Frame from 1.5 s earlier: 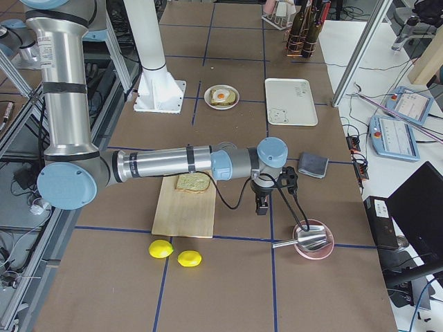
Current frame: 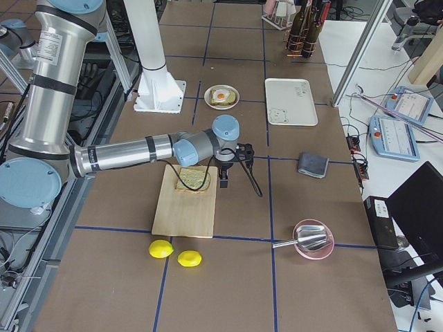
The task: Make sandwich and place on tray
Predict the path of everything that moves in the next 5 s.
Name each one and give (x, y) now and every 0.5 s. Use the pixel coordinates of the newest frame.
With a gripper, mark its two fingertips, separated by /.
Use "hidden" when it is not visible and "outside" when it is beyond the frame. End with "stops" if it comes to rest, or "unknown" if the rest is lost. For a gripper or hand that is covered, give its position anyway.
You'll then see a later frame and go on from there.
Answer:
plain bread slice: (193, 181) (193, 181) (193, 181) (193, 181) (193, 181) (193, 181) hidden hidden hidden (220, 102) (221, 95)
robot's right gripper: (222, 166)/(222, 186) (209, 164)/(206, 183) (201, 162)/(196, 178) (191, 175)/(186, 192) (193, 181)/(189, 196) (194, 187)/(192, 195) (196, 187)/(195, 189) (199, 178)/(198, 179) (212, 144)/(212, 145) (225, 107)/(225, 108) (225, 96)/(225, 97)

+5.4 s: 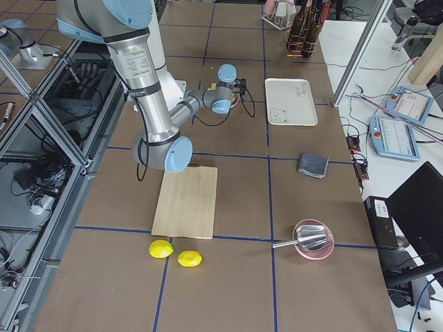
plain bread slice: (222, 90) (222, 90) (223, 91) (223, 91) (223, 91) (223, 91) (223, 91) (224, 91) (225, 91) (227, 91) (253, 92)
round white plate: (221, 98) (221, 98) (221, 98) (221, 98) (221, 98) (221, 98) (221, 98) (222, 97) (224, 97) (226, 96) (252, 98)
bread slice with fried egg: hidden hidden hidden hidden (222, 97) (222, 97) (222, 97) (223, 97) (225, 96) (226, 96) (252, 98)
robot's left gripper: outside outside (246, 3)/(242, 3) (241, 32)/(238, 32) (222, 69)/(222, 71) (220, 80)/(220, 82) (219, 85)/(219, 86) (219, 87)/(219, 88) (218, 88)/(218, 88) (219, 87)/(219, 87) (242, 91)/(243, 91)
robot's right gripper: (223, 96)/(223, 97) (223, 97)/(222, 99) (227, 89)/(226, 103) (233, 99)/(230, 116) (240, 116)/(234, 134) (240, 127)/(233, 146) (238, 132)/(231, 150) (237, 134)/(230, 153) (236, 135)/(229, 153) (235, 137)/(228, 155) (234, 140)/(226, 158)

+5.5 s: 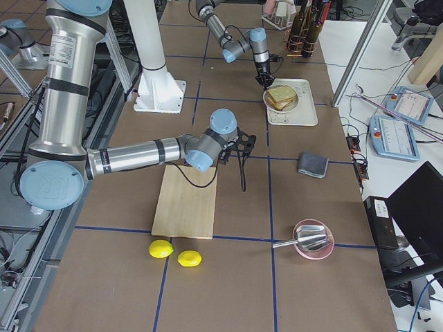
robot's left gripper: (266, 92)/(267, 92) (272, 90)/(273, 90) (270, 89)/(274, 89) (255, 72)/(258, 73) (248, 42)/(247, 43) (257, 5)/(255, 8) outside stops
robot's right gripper: (234, 141)/(226, 160) (233, 140)/(225, 159) (233, 141)/(226, 159) (237, 151)/(229, 170) (241, 177)/(235, 198) (245, 185)/(243, 208) (247, 184)/(248, 206) (245, 185)/(246, 207) (241, 186)/(242, 209) stops

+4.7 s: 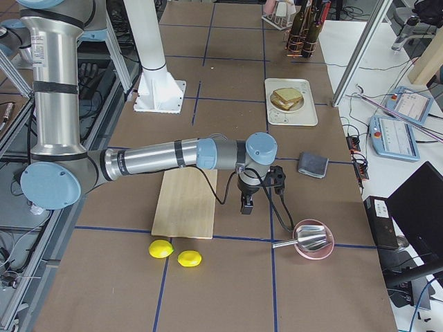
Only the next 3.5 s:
robot's right gripper: (242, 188)/(243, 210) (243, 188)/(244, 210) (247, 182)/(249, 205) (254, 176)/(256, 198) (254, 178)/(255, 200) (253, 180)/(254, 202) (253, 182)/(254, 204) (250, 187)/(250, 209)

